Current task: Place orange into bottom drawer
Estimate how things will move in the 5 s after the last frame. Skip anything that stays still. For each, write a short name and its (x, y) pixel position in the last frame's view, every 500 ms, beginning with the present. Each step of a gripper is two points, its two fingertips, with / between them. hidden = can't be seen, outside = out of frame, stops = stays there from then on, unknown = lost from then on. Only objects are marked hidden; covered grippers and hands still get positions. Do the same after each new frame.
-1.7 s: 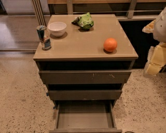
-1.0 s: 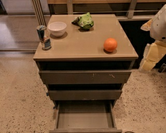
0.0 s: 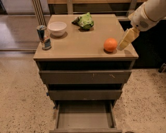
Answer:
orange: (110, 45) (110, 45) (110, 45) (110, 45) (110, 45) (110, 45) (110, 45) (110, 44) (109, 45) (110, 47) (114, 53)
robot gripper: (120, 49)/(128, 17) (119, 52)/(128, 22) (119, 56)/(128, 29) (115, 58)/(127, 32) (111, 57)/(124, 34) (107, 55)/(121, 33) (104, 52)/(114, 36) (102, 50)/(109, 39) (102, 51)/(108, 40) (103, 54)/(107, 42) (108, 61)/(109, 46)

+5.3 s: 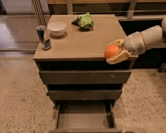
orange: (113, 53) (112, 64) (112, 83) (110, 90) (108, 97) (105, 103) (100, 106) (99, 107) (98, 109) (97, 112) (96, 116)
robot gripper: (107, 61)/(108, 46) (106, 72)/(107, 57) (106, 91)/(107, 77) (105, 98)/(105, 84) (103, 105)/(104, 91) (101, 110)/(101, 97) (96, 112)/(97, 101) (96, 113)/(96, 101) (95, 115)/(95, 104) (94, 118)/(94, 107) (93, 121)/(93, 111)

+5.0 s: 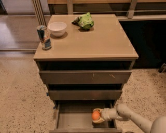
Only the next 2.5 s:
orange: (96, 116) (94, 116) (92, 116) (91, 116) stops
robot gripper: (93, 121)/(93, 111) (91, 121)/(91, 111) (89, 121)/(89, 111) stops

